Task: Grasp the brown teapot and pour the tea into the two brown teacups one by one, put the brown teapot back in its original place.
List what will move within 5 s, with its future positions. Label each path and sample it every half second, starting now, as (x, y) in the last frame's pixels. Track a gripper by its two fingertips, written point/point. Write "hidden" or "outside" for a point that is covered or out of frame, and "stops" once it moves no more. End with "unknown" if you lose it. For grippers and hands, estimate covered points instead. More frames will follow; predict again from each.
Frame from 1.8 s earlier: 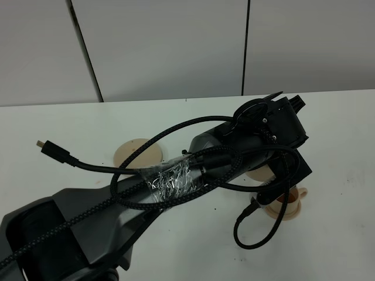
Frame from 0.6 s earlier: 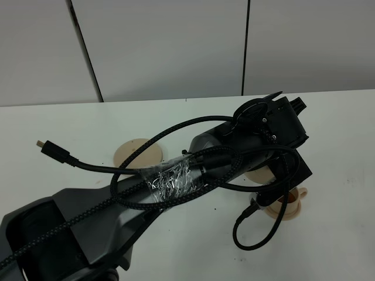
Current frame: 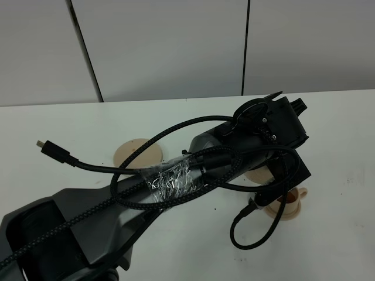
brown teapot: (267, 166) (271, 164) (273, 164) (274, 163) (276, 162) (277, 162) (278, 162) (279, 162) stops
black robot gripper: (247, 154)/(249, 149) (251, 152)/(254, 147) (254, 151)/(256, 146) (256, 149)/(259, 145) (258, 148)/(261, 143) (261, 146)/(263, 142) (262, 146)/(265, 141) (264, 146)/(267, 141) (267, 149)/(269, 144) stops

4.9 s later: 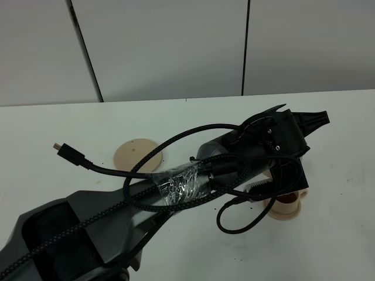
brown teapot: (282, 164) (282, 163) (282, 162) (282, 163) (282, 164) (281, 165) (274, 163) (266, 160) (265, 163) (264, 164) (266, 166)
black robot gripper: (268, 147)/(270, 142) (268, 146)/(271, 141) (269, 145)/(271, 141) (269, 145)/(272, 140) (269, 147)/(272, 142) (265, 149)/(268, 144) (252, 150)/(255, 146) (238, 154)/(240, 149) (234, 157)/(236, 152) (232, 158)/(235, 153) (235, 161)/(237, 157)

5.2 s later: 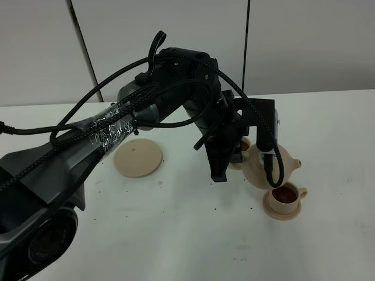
brown teapot: (267, 167) (250, 167) (233, 166) (200, 152) (173, 144) (147, 137) (133, 141) (129, 146) (131, 147) (132, 147) (133, 149)
black robot gripper: (236, 163)/(237, 158) (219, 164)/(221, 159) (203, 164)/(205, 160) (172, 153)/(174, 149) (146, 147)/(147, 142) (121, 141)/(122, 136) (106, 146)/(108, 142) (102, 151)/(104, 146) (105, 151)/(106, 146) (107, 151)/(108, 147) (108, 154)/(109, 149)

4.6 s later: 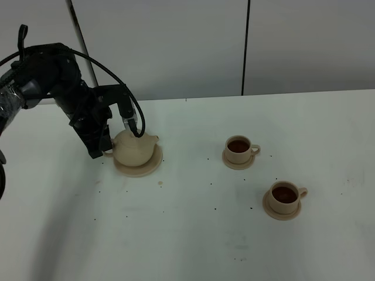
black robot gripper: (107, 152)/(108, 148) (108, 154)/(109, 150) (108, 155)/(109, 150) (107, 156)/(108, 150) (108, 158)/(107, 148) (101, 155)/(99, 144) (84, 145)/(75, 136) (58, 124)/(41, 120) (28, 144)/(7, 142) outside outside

